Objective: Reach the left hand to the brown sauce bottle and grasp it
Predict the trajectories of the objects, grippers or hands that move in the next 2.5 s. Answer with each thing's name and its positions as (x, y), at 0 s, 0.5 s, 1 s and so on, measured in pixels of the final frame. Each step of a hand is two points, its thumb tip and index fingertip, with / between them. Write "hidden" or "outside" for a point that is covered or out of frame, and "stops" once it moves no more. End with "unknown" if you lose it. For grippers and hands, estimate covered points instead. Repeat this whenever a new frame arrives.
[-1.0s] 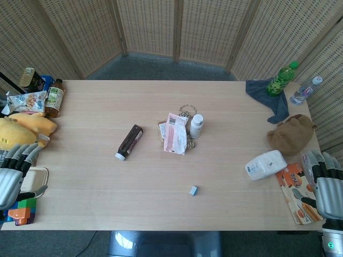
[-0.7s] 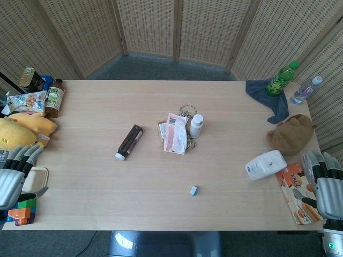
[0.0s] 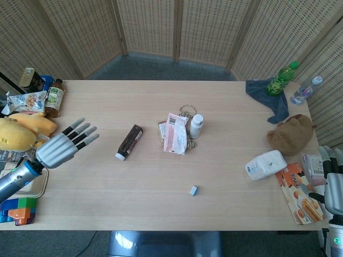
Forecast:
brown sauce bottle with white cap: (129, 142) (129, 142) (129, 142) (128, 142) (123, 138) (127, 130)
left robot hand: (74, 156)/(99, 135) (114, 152)/(134, 143) (124, 154)/(143, 148) (125, 153)/(142, 148) (130, 152)/(138, 152) (131, 138)/(137, 137)
right robot hand: (301, 184)/(320, 147) (306, 182)/(328, 145) (311, 181)/(335, 143) (310, 180)/(335, 143) (310, 180)/(334, 143) (304, 183)/(328, 145)

